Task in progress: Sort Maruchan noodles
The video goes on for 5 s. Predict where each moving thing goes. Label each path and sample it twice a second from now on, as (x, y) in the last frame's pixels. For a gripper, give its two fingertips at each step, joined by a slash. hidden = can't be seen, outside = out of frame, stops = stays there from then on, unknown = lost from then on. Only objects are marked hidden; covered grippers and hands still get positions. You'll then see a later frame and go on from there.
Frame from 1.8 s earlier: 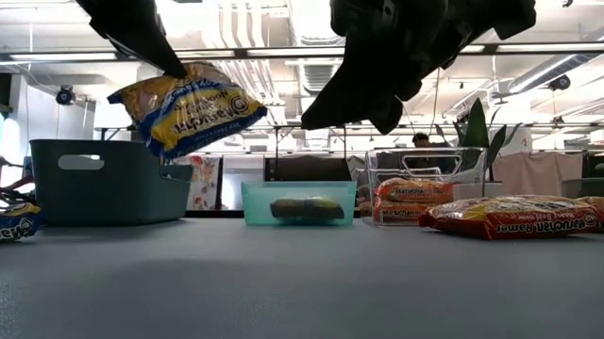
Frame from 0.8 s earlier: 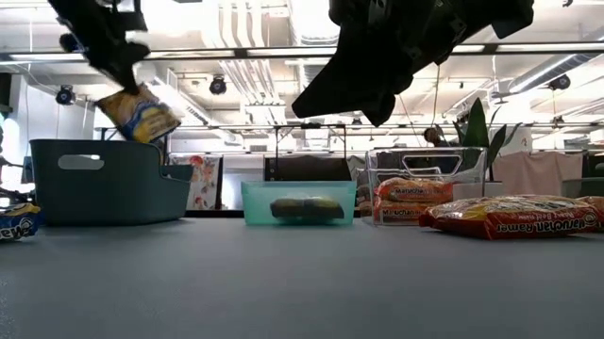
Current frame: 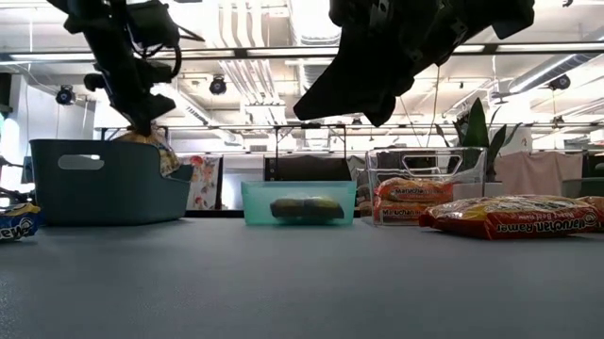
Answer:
blue and yellow ramen packet: (143, 154) (140, 160) (137, 168) hidden hidden hidden hidden hidden hidden hidden hidden
robot's left gripper: (147, 133)/(147, 133) (143, 137)/(147, 139) (147, 145)/(150, 147) (135, 166)/(135, 166) (142, 185)/(142, 185) (142, 164)/(142, 164) (140, 186)/(140, 186) (168, 158)/(168, 158) (120, 169)/(120, 169) (110, 180)/(111, 180) (101, 183)/(117, 186)
robot's right gripper: (296, 114)/(296, 114) (282, 106)/(282, 106) (274, 95)/(274, 95) (277, 106)/(277, 107) (278, 108)/(278, 108) (278, 109)/(278, 109) (278, 109)/(278, 109) (283, 111)/(283, 111) (307, 109)/(307, 109) (303, 112)/(303, 112) (309, 102)/(309, 102)

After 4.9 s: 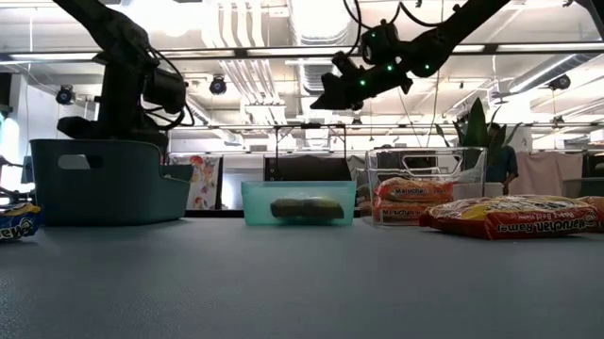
robot's left gripper: (99, 183)/(114, 185) (95, 187)/(109, 189) (98, 193)/(113, 193) (96, 200)/(111, 201) (117, 172)/(128, 171) (204, 98)/(208, 93) (224, 60)/(225, 51) (226, 54)/(226, 45) (227, 50)/(227, 41) (234, 20)/(232, 9) (235, 19)/(232, 7)
robot's right gripper: (309, 105)/(309, 105) (307, 106)/(307, 106) (313, 83)/(313, 83) (313, 41)/(313, 41) (300, 42)/(300, 42) (270, 77)/(270, 77) (271, 57)/(271, 57) (306, 46)/(306, 47) (383, 87)/(383, 87) (509, 129)/(509, 129) (543, 174)/(544, 174)

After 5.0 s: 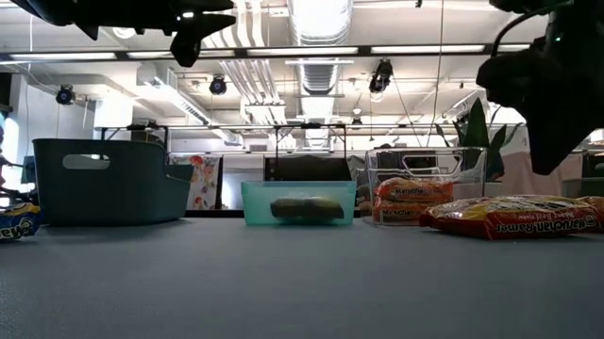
red roast beef ramen packet: (511, 217) (511, 217) (488, 217) (456, 218) (457, 218) (400, 219) (362, 220) (362, 220) (362, 220) (361, 219) (358, 216)
robot's left gripper: (235, 19)/(232, 7) (235, 20)/(233, 8) (237, 24)/(235, 13) (255, 35)/(254, 24) (287, 38)/(286, 30) (303, 121)/(302, 116) (292, 179)/(291, 175) (299, 183)/(299, 180) (302, 186)/(301, 184) (298, 193)/(298, 191) (292, 214)/(292, 213)
robot's right gripper: (543, 174)/(544, 174) (523, 181)/(542, 185) (516, 202)/(535, 209) (444, 188)/(444, 188) (488, 190)/(488, 190) (432, 215)/(432, 215) (442, 199)/(442, 199) (428, 181)/(441, 194) (414, 175)/(437, 197) (408, 186)/(432, 206) (392, 199)/(416, 223)

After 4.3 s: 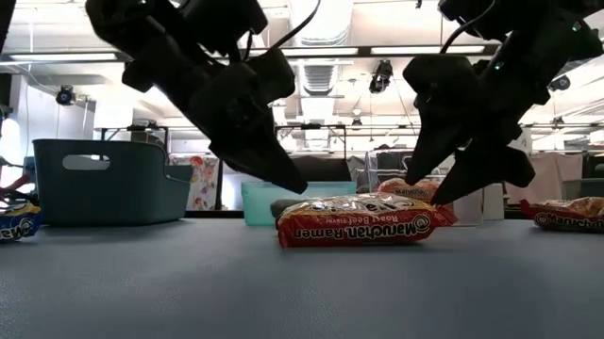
red roast beef ramen packet: (362, 220) (360, 218) (357, 215) (355, 209) (342, 180) (327, 144) (312, 120) (301, 140) (291, 160) (283, 177) (280, 188)
robot's left gripper: (302, 188)/(302, 186) (297, 195)/(297, 194) (289, 227)/(289, 225) (289, 227)/(289, 226) (295, 188)/(295, 186) (277, 101)/(277, 100) (237, 65)/(238, 65) (226, 71)/(228, 71) (225, 78)/(226, 79) stops
robot's right gripper: (408, 186)/(431, 206) (399, 196)/(423, 219) (376, 197)/(399, 223) (362, 187)/(379, 209) (366, 187)/(371, 194) (350, 123)/(352, 128) (327, 109)/(330, 112) (306, 130)/(309, 131) (293, 145)/(297, 146) (288, 150)/(294, 151) (260, 133)/(275, 139)

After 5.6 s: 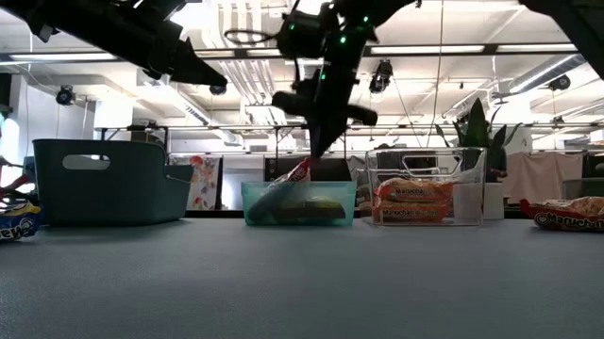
robot's left gripper: (224, 82)/(225, 82) (224, 84)/(225, 84) (222, 92)/(223, 92) (241, 77)/(243, 77) (248, 94)/(250, 95) (252, 93)/(253, 92) (258, 28)/(257, 23) (253, 8)/(252, 3) (244, 37)/(244, 32) (169, 109)/(171, 103) (66, 160)/(69, 160)
robot's right gripper: (315, 156)/(315, 156) (286, 159)/(286, 159) (313, 127)/(313, 127) (317, 109)/(317, 109) (341, 114)/(341, 114) (346, 86)/(346, 86) (349, 3)/(349, 3) (425, 63)/(425, 63) (438, 86)/(438, 86) (404, 49)/(404, 49) (385, 31)/(385, 31)

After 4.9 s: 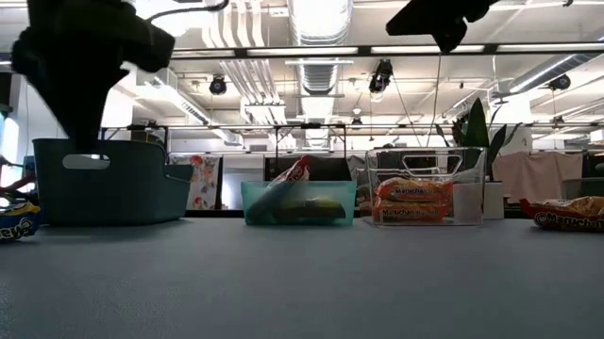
blue and yellow ramen packet: (11, 222) (11, 222) (10, 222) (12, 221) (47, 192) (158, 95) (170, 92) (146, 136) (153, 162) (160, 176) (160, 176)
robot's left gripper: (85, 150)/(88, 150) (9, 184)/(25, 190) outside outside (18, 191)/(18, 191) (180, 52)/(180, 52) (178, 74)/(178, 74) (149, 123)/(149, 123) (140, 138)/(144, 142) (165, 126)/(173, 135) (205, 138)/(205, 138)
robot's right gripper: (387, 29)/(387, 29) (378, 45)/(378, 45) (376, 45)/(376, 45) (375, 48)/(375, 48) (375, 49)/(375, 49) (377, 50)/(377, 50) (377, 52)/(377, 52) (380, 57)/(380, 57) (383, 61)/(383, 61) stops

